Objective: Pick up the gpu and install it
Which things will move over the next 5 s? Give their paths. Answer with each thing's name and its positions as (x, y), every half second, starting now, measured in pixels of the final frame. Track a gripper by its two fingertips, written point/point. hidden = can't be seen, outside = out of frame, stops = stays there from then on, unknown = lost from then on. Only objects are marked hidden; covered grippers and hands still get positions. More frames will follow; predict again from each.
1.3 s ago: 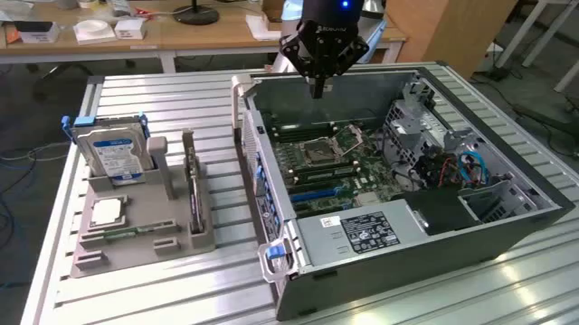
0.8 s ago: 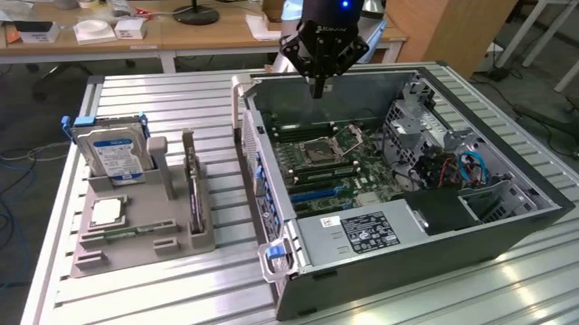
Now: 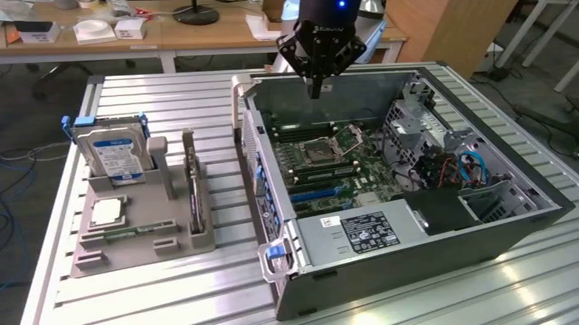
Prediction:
gripper: (312, 98)/(312, 98) (309, 98)/(309, 98) (305, 99)/(305, 99) (302, 99)/(302, 99) (298, 99)/(298, 99) (294, 100)/(294, 100) (290, 100)/(290, 100) (287, 100)/(287, 100) (283, 101)/(283, 101) (280, 101)/(280, 101) (276, 101)/(276, 101)

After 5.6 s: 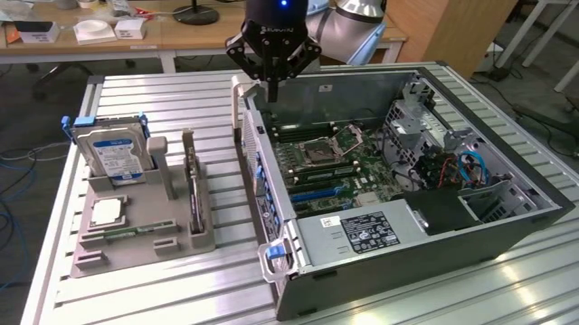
gripper: (271, 102)/(271, 102) (267, 102)/(267, 102) (263, 103)/(262, 103) (258, 103)/(258, 103) (253, 104)/(253, 104) (249, 104)/(249, 104) (244, 104)/(244, 104) (238, 105)/(238, 105) (233, 106)/(233, 106) (228, 106)/(228, 106) (222, 107)/(221, 107)

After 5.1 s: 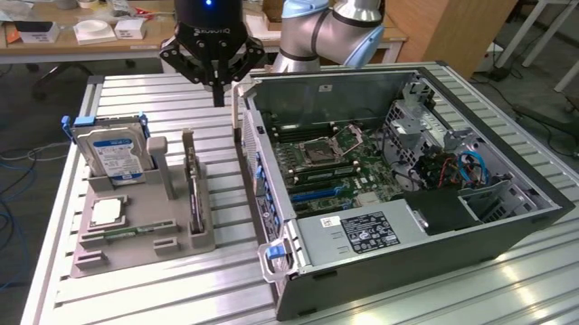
gripper: (220, 107)/(220, 107) (213, 107)/(213, 107) (208, 108)/(208, 108) (203, 109)/(203, 109) (197, 109)/(197, 109) (192, 110)/(192, 110) (186, 110)/(186, 110) (180, 111)/(180, 111) (176, 111)/(176, 111) stops

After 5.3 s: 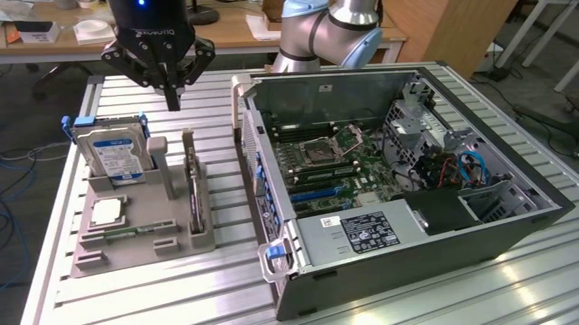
gripper: (176, 111)/(175, 111) (178, 111)/(173, 112) (185, 111)/(166, 112) (187, 111)/(163, 113) (187, 113)/(163, 116) (187, 120)/(163, 123) (188, 123)/(163, 126) (188, 126)/(164, 129) stops

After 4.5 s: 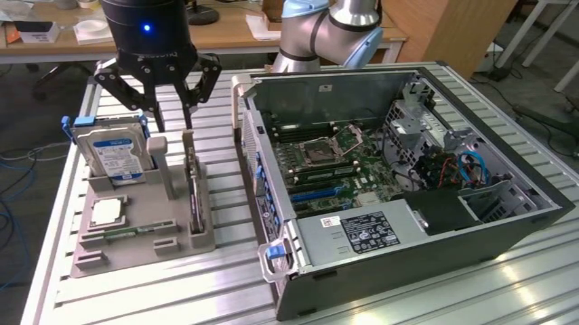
gripper: (188, 129)/(164, 132) (189, 129)/(165, 133) (189, 132)/(165, 135) (190, 136)/(166, 139) (190, 138)/(167, 142) (191, 141)/(168, 144) stops

